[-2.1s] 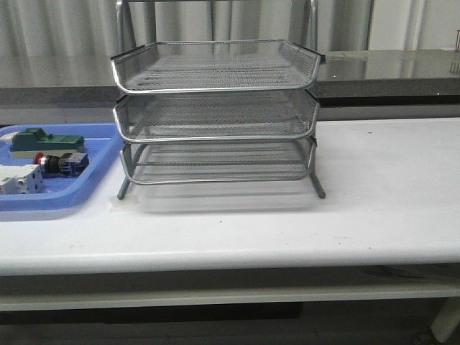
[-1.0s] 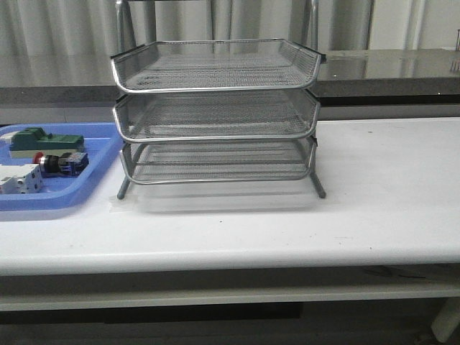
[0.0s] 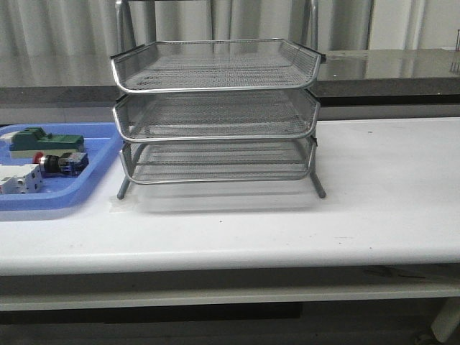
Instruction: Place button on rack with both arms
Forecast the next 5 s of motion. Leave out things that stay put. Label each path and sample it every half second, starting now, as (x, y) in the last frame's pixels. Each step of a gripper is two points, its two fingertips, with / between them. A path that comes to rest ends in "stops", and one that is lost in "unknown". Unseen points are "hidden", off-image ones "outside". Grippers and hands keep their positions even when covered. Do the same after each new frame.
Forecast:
silver mesh rack tray: (216, 116) (216, 116) (216, 116) (216, 116) (216, 116) (216, 116) (215, 118) (216, 132) (217, 143) stops
robot's right gripper: outside outside (343, 96)/(372, 118) (307, 103)/(331, 120) (292, 119)/(315, 135) (288, 126)/(299, 134) (290, 134)/(300, 142) (316, 156)/(329, 165) (332, 174)/(352, 186) (343, 137)/(384, 156) outside

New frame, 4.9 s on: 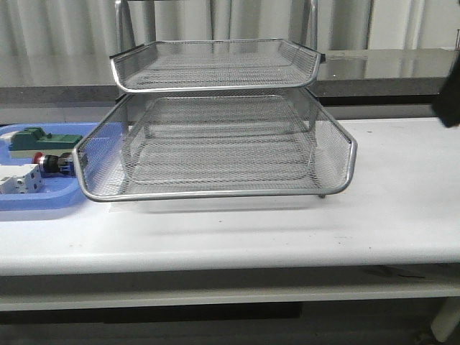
robot's left gripper: outside outside outside outside outside outside outside outside outside (21, 79)/(46, 99) (45, 124)/(60, 146)

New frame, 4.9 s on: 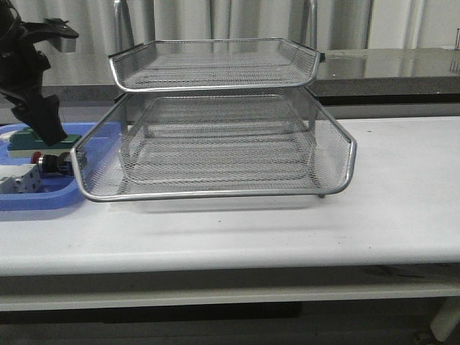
red-capped push button: (61, 163) (61, 163) (61, 163) (59, 153) (55, 135) (50, 94) (27, 14) hidden (215, 94) (217, 117) (215, 150)
robot's left gripper: (41, 119)/(58, 140) (53, 135)/(66, 158) (58, 148)/(72, 171) (62, 155)/(73, 175) (63, 159)/(68, 169) (54, 94)/(61, 101) (22, 7)/(34, 14) outside (227, 65)/(236, 74) (237, 120)/(245, 131) (234, 116)/(249, 135)

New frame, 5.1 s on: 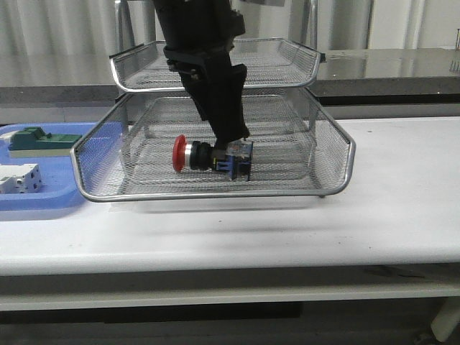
robot's left gripper: (234, 116)/(250, 135) (227, 48)/(248, 63) outside outside outside outside outside outside stops
robot's right gripper: outside outside outside outside outside outside outside outside outside (370, 222)/(370, 222) (271, 242)/(271, 242)

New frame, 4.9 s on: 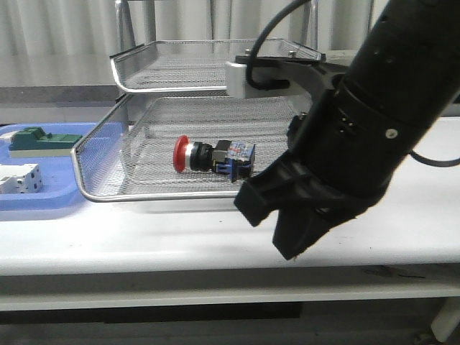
silver mesh rack tray: (216, 145) (215, 130) (216, 118) stops
red-capped push button: (214, 157) (216, 136) (217, 119) (216, 115) stops
robot's right gripper: (285, 251)/(285, 251) (247, 212)/(247, 212) (271, 161)/(271, 161) (297, 162)/(297, 162) (458, 69)/(458, 69) outside outside outside outside outside outside

